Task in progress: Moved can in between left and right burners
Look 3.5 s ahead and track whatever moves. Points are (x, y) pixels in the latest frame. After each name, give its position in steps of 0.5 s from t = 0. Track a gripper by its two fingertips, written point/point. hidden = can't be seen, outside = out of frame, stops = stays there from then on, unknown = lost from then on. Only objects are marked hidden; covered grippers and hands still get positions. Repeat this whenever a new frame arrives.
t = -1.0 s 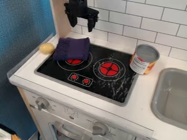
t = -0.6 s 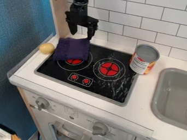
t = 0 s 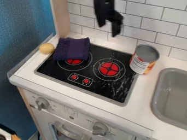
tin can with red and white label: (144, 59) (144, 59) (144, 59) (144, 59) (144, 59) (137, 58) (123, 56) (102, 56)
black robot gripper: (101, 27)/(114, 37) (132, 31)/(140, 43) (154, 43)/(160, 57) (162, 59)/(166, 74) (161, 65)/(166, 79) (146, 53)/(153, 66) (132, 52)/(138, 64) (110, 50)/(117, 62)

